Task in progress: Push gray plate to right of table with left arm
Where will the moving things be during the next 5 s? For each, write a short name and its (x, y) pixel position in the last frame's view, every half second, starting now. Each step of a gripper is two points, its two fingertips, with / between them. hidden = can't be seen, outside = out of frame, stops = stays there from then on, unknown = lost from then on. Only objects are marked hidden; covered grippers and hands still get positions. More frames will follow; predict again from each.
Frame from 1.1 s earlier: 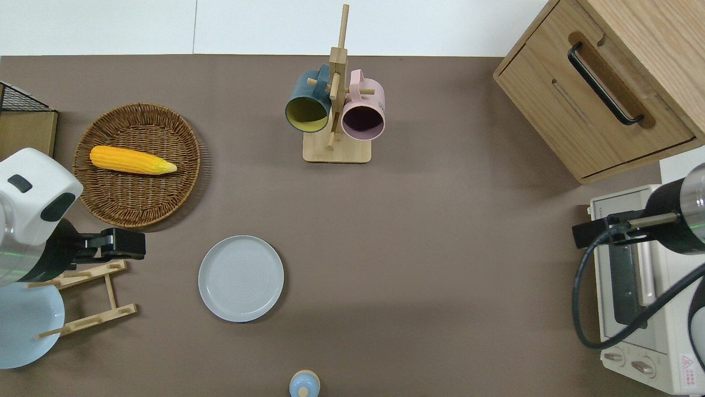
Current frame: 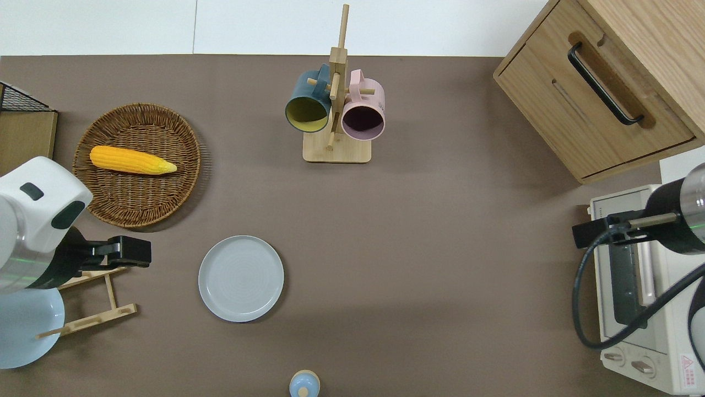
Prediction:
gray plate: (241, 278) (241, 278) (241, 278) (241, 278) (245, 276) (258, 273) (308, 270) (363, 271) (398, 270) (409, 266) (409, 266)
left gripper: (150, 244)/(150, 262) (173, 251)/(173, 268) (196, 259)/(196, 274) (211, 266)/(211, 278) (220, 268)/(221, 279) (236, 269)/(237, 279) (287, 270)/(288, 280) (343, 274)/(345, 284) (380, 274)/(383, 284) (394, 267)/(399, 277) (390, 261)/(392, 273)

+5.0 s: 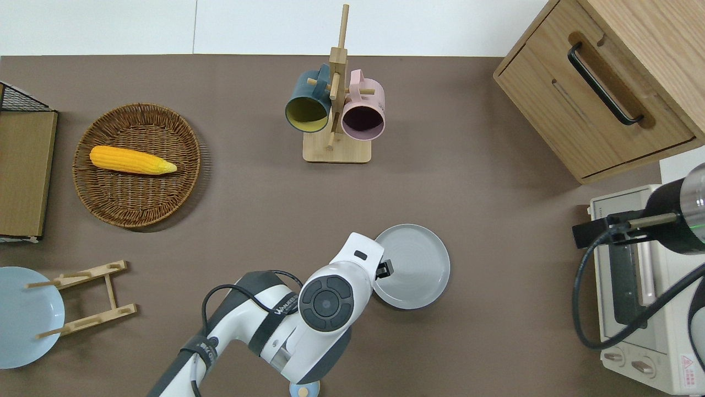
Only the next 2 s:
left gripper: (390, 261)/(392, 273) (309, 244)/(311, 257) (240, 227)/(240, 241) (156, 221)/(155, 241) (140, 230)/(139, 250)

